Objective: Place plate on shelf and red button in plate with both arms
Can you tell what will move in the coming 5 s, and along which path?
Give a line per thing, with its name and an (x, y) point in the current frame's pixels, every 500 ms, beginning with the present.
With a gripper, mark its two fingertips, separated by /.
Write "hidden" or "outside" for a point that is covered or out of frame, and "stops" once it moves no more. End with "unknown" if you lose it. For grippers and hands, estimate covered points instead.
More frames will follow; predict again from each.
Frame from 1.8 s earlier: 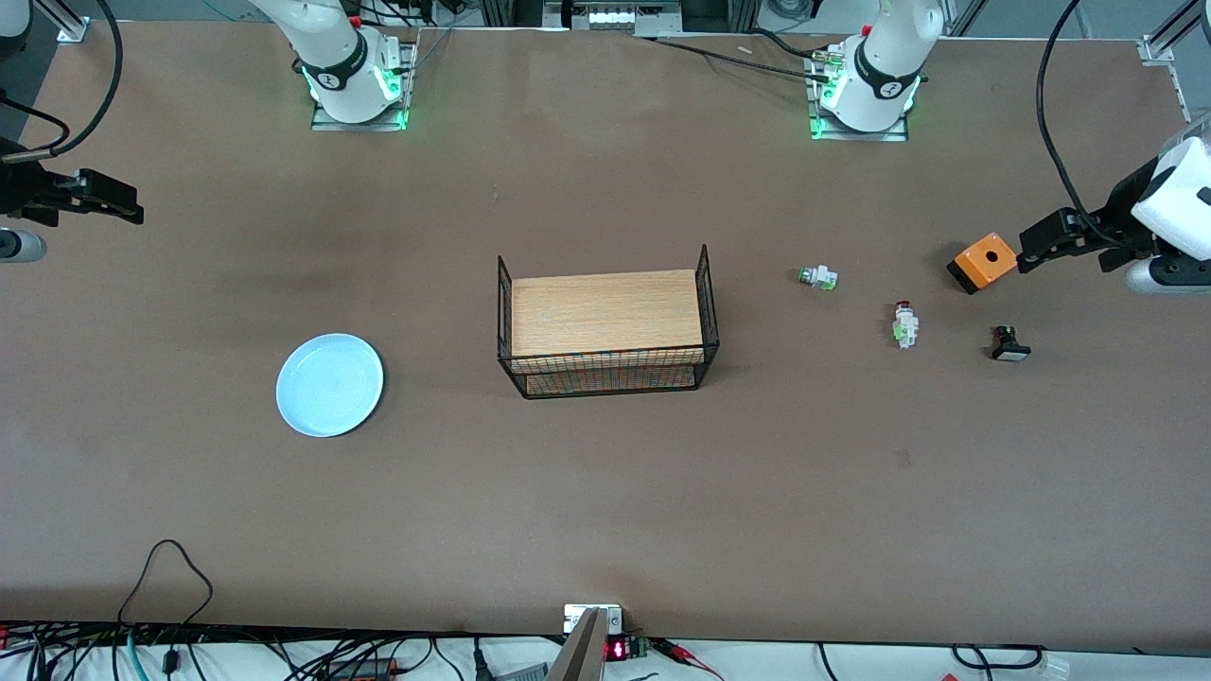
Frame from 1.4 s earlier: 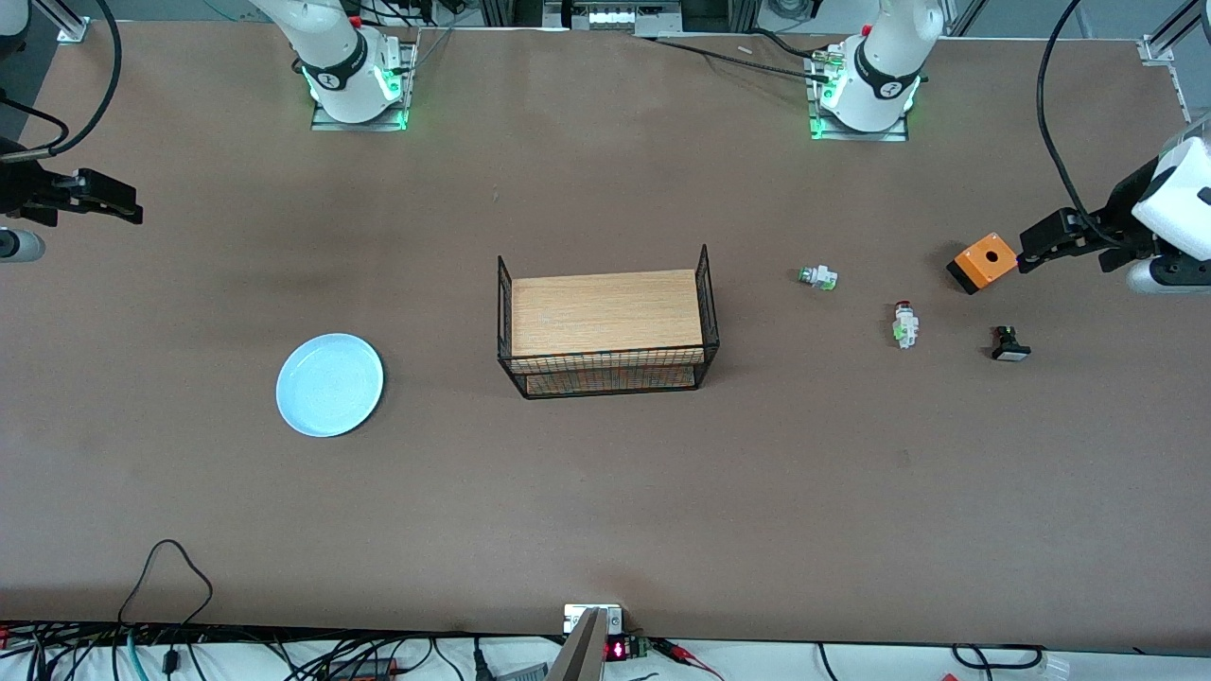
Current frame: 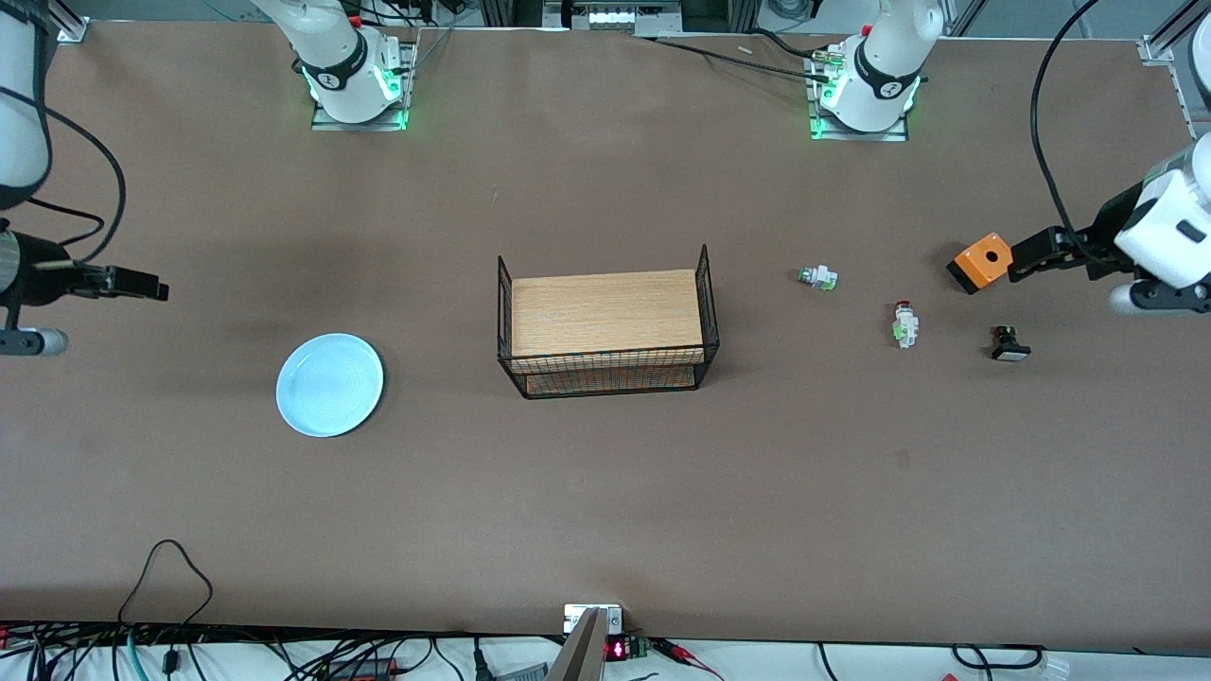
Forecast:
light blue plate: (329, 384) (329, 384) (329, 384) (329, 384) (324, 388) (332, 400) (322, 376) (297, 329) (358, 293) (450, 281) (531, 281)
red button with white-green body: (904, 325) (904, 325) (904, 325) (904, 325) (904, 325) (904, 325) (904, 325) (904, 325) (903, 325) (911, 334) (978, 321)
robot's left gripper: (1011, 276)/(1084, 274) (1012, 279)/(1081, 275) (1007, 284)/(1075, 280) (989, 289)/(1055, 285) (924, 310)/(979, 305) (895, 334)/(943, 329) (867, 325)/(914, 324) (879, 324)/(926, 325) (885, 320)/(911, 321) (897, 327)/(914, 328) (960, 316)/(980, 316)
robot's right gripper: (101, 292)/(164, 295) (182, 357)/(232, 361) (220, 385)/(263, 391) (248, 402)/(287, 406) (259, 405)/(283, 407) (287, 390)/(288, 390) (276, 364)/(277, 364) (246, 311)/(247, 312) (292, 269)/(293, 269) (392, 245)/(394, 246) (488, 241)/(489, 242)

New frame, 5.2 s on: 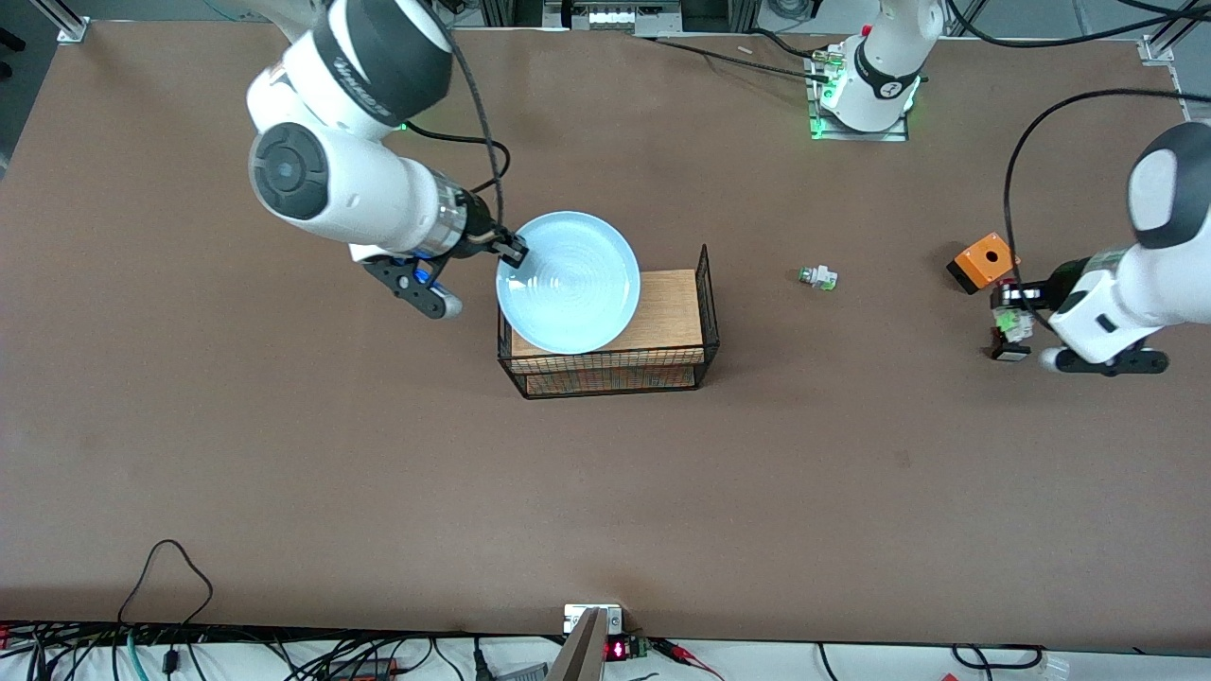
light blue plate: (568, 282) (594, 262) (605, 267) (610, 287) (605, 302) stops
red button with white-green body: (1010, 314) (1053, 312) (1050, 314) (1048, 314) (1048, 314) (1048, 314) (1048, 314) (971, 280) (853, 231) hidden hidden
robot's left gripper: (995, 303)/(1017, 303) (1033, 300)/(1058, 300) (1026, 299)/(1051, 300) (1025, 299)/(1050, 300) (1024, 299)/(1049, 300) (1023, 299)/(1048, 300) (1024, 298)/(1049, 299) (958, 270)/(983, 274) (846, 225)/(870, 230) (707, 210)/(729, 215) (640, 237)/(662, 240)
robot's right gripper: (517, 243)/(519, 244) (543, 229)/(545, 230) (557, 234)/(558, 235) (561, 255)/(563, 256) (559, 273)/(560, 274) (556, 283)/(571, 293) (538, 288)/(583, 319) (457, 305)/(513, 328) (226, 318)/(294, 323) (138, 296)/(212, 302) (115, 268)/(195, 257)

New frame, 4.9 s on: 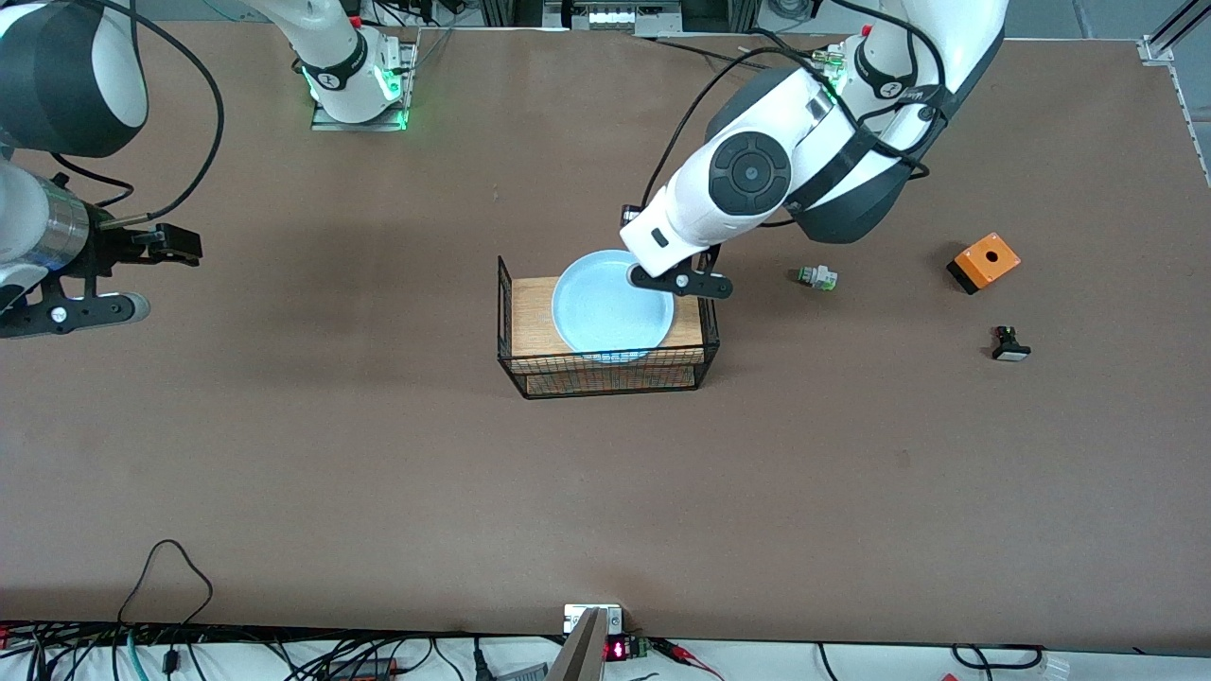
robot's left gripper: (645, 232)/(666, 235) (623, 257)/(644, 260) (617, 280)/(637, 283) (612, 289)/(633, 292) (586, 293)/(641, 300) (634, 289)/(700, 293) (796, 315)/(865, 305) (930, 325)/(1003, 321) (977, 320)/(1052, 320) (988, 290)/(1060, 291) (1005, 293)/(1076, 292)
robot's right gripper: (111, 268)/(191, 258) (96, 261)/(175, 249) (92, 249)/(175, 235) (63, 246)/(148, 236) (66, 256)/(151, 244) (73, 239)/(155, 228) (85, 236)/(166, 229) (110, 249)/(188, 244) (111, 250)/(188, 246) (133, 260)/(209, 254) (122, 257)/(198, 253)

